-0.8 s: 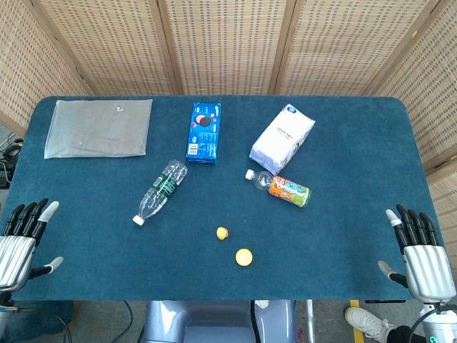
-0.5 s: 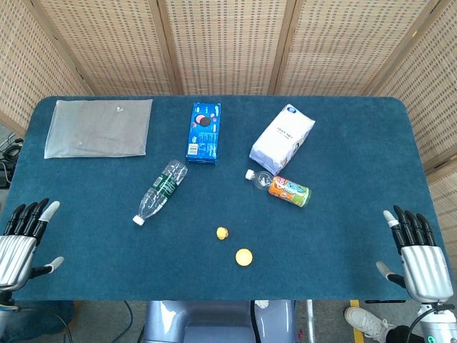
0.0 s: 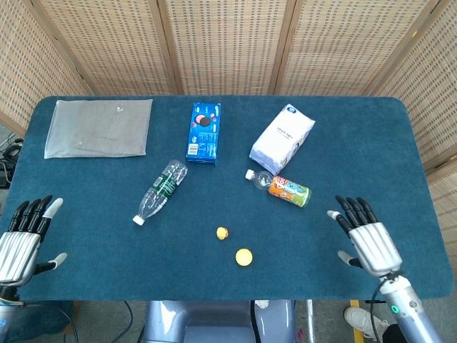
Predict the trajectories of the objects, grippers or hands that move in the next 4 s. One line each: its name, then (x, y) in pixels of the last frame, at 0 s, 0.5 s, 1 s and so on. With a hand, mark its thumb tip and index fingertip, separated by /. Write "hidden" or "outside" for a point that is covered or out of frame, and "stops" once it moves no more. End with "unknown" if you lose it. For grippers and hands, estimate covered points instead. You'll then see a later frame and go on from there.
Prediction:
small yellow toy chick: (222, 233) (222, 233) (222, 233) (222, 233) (222, 234) (222, 235) (232, 241) (242, 252) (243, 256)
right robot hand: (339, 253)/(328, 212) (277, 250)/(263, 218) (227, 247)/(212, 223) (227, 243)/(216, 224) (226, 241)/(218, 227) (227, 241)/(221, 228) (238, 247)/(232, 234) (249, 258)/(242, 246) (249, 262)/(237, 243)

